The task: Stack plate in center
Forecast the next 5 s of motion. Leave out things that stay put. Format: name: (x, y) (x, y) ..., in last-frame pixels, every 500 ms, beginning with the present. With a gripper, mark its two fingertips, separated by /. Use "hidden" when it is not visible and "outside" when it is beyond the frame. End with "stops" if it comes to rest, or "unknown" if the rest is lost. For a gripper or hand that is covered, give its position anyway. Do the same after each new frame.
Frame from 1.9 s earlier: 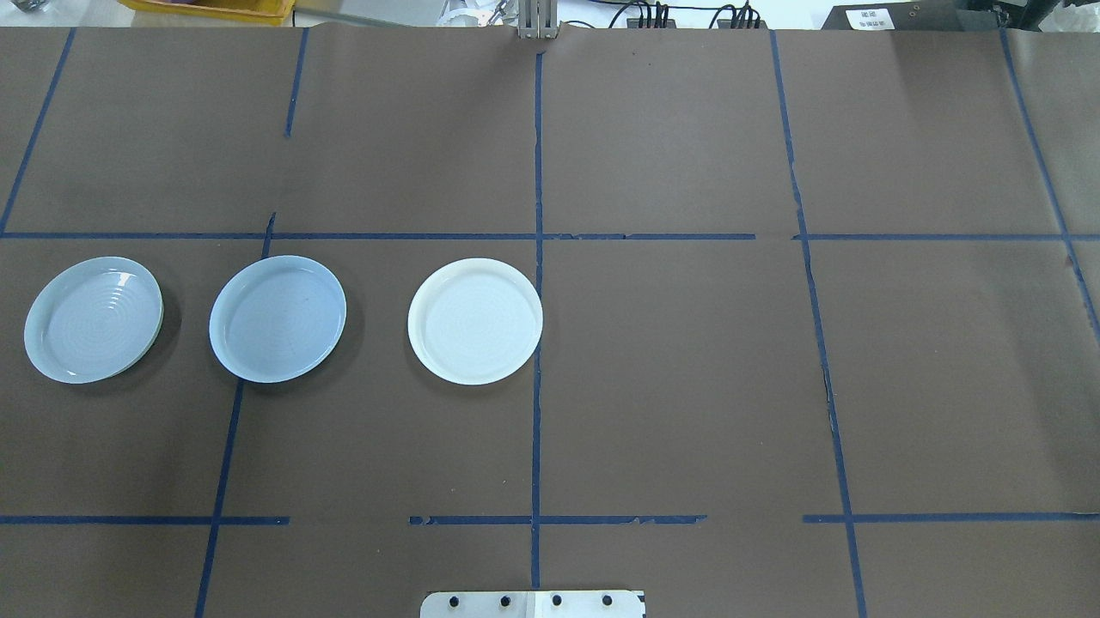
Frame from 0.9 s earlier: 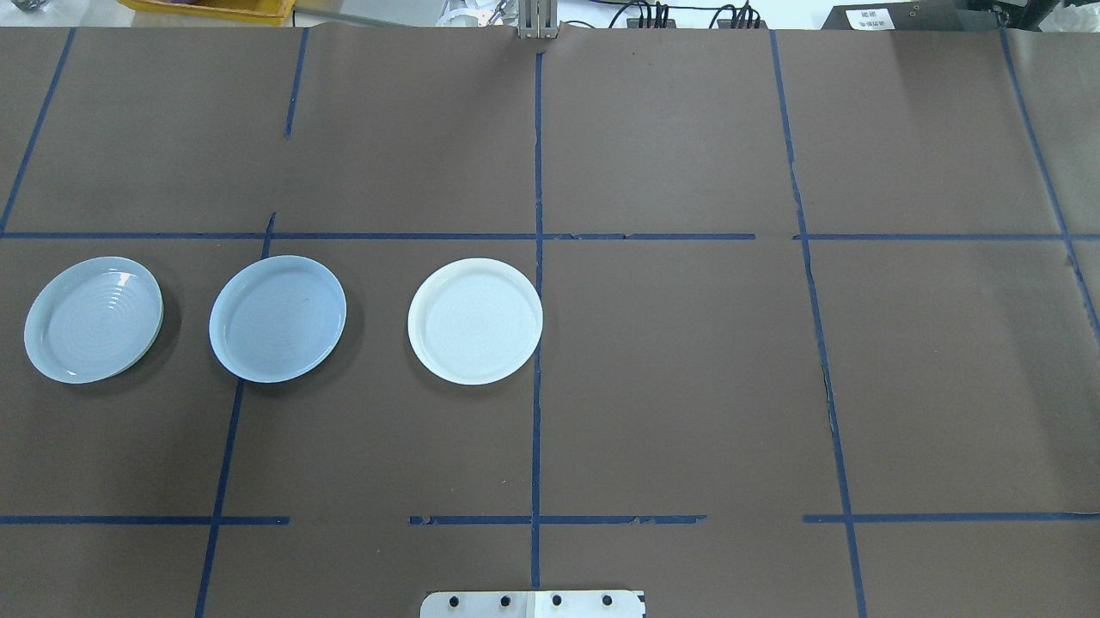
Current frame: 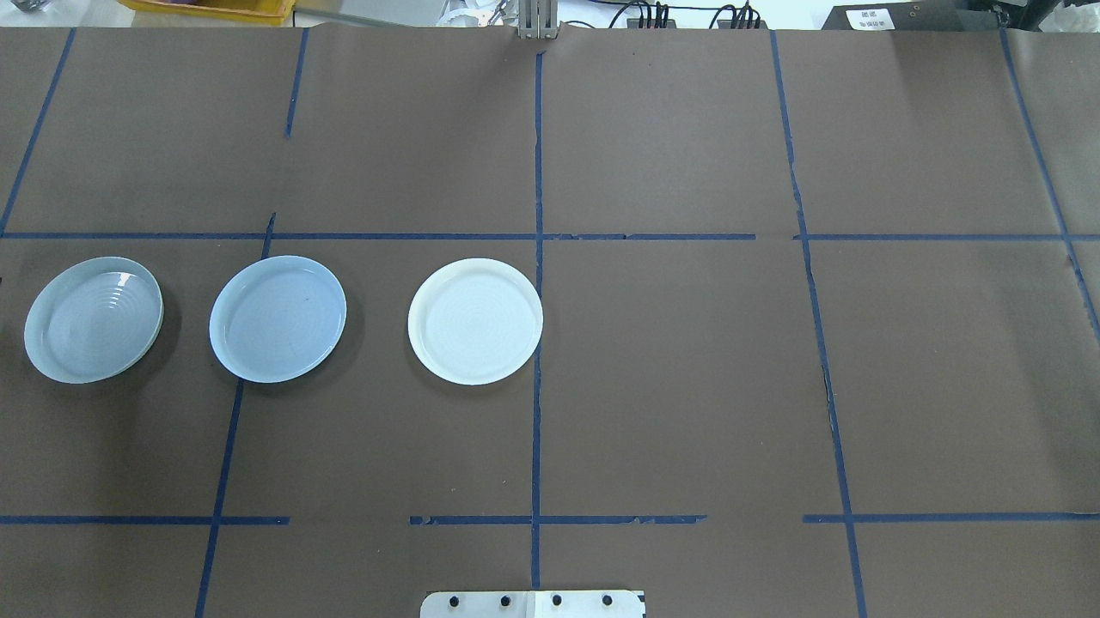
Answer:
light blue plate: (93, 319) (93, 319) (92, 320) (86, 323) (72, 318) (73, 285) (140, 261) (243, 280) (287, 297) (275, 307) (276, 315)
black robot gripper: outside (52, 312)/(17, 327) (66, 321)/(30, 333) (43, 320)/(26, 327) (19, 314)/(12, 319) (19, 284)/(12, 291) (82, 266)/(75, 272) (185, 288)/(178, 294) (230, 306)/(223, 311) (218, 314)/(212, 319) (220, 317)/(202, 326)

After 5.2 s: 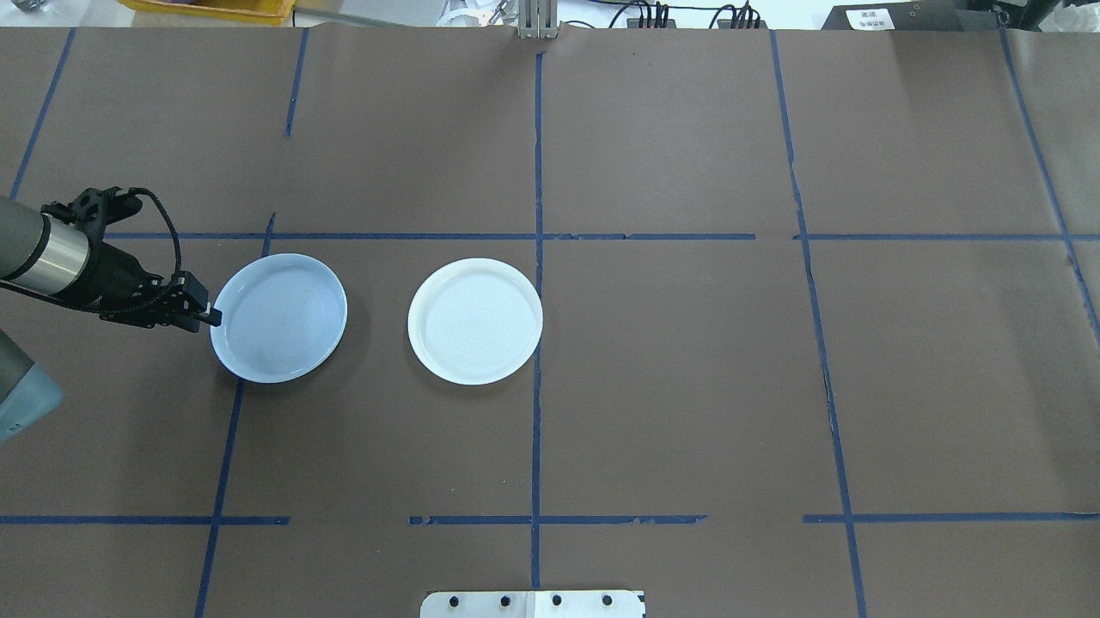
white plate: (474, 321) (474, 321) (474, 321) (474, 321) (474, 321) (474, 321) (474, 321) (475, 320) (478, 319) (460, 299) (388, 273)
black robot gripper: (222, 318)/(199, 328) (222, 291)/(174, 309) (263, 275)/(205, 295) (377, 293)/(313, 309) (428, 307)/(372, 324) (444, 318)/(395, 333) (438, 324)/(403, 334) (431, 325)/(412, 332) (425, 323)/(417, 328) (400, 304)/(393, 309) (325, 274)/(318, 280)

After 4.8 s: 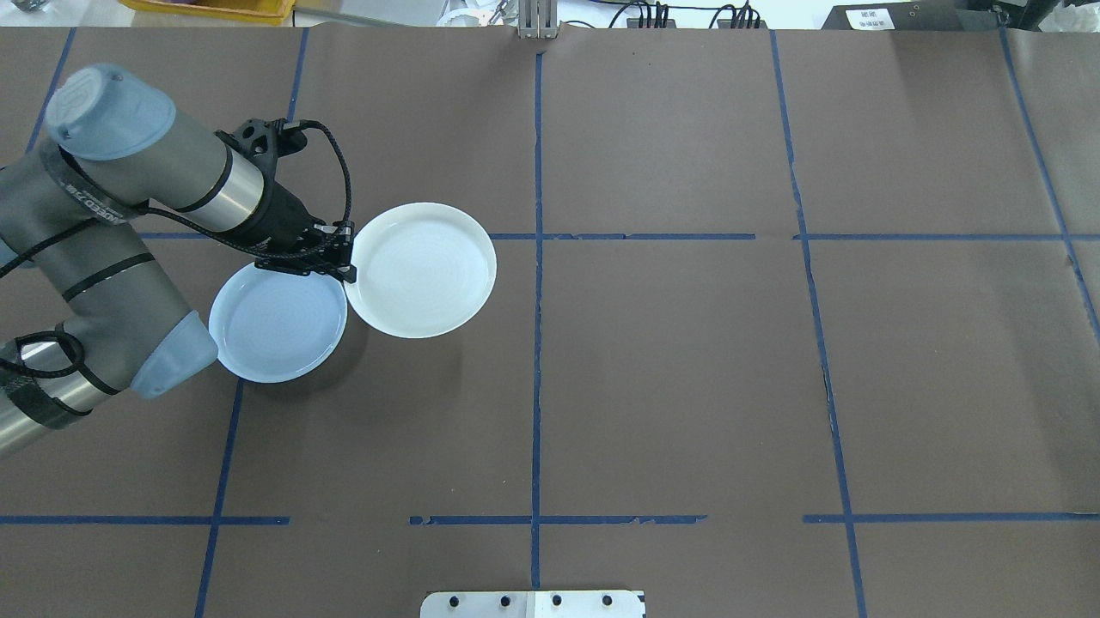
white plate: (419, 270) (357, 277) (297, 283) (267, 286) (268, 296) (275, 315) stops
black robot gripper: (356, 273)/(349, 280) (294, 275)/(287, 281) (235, 276)/(228, 282) (207, 277)/(200, 282) (205, 280)/(191, 284) (218, 280)/(169, 283) (199, 260)/(143, 254) (119, 229)/(64, 218) outside outside outside

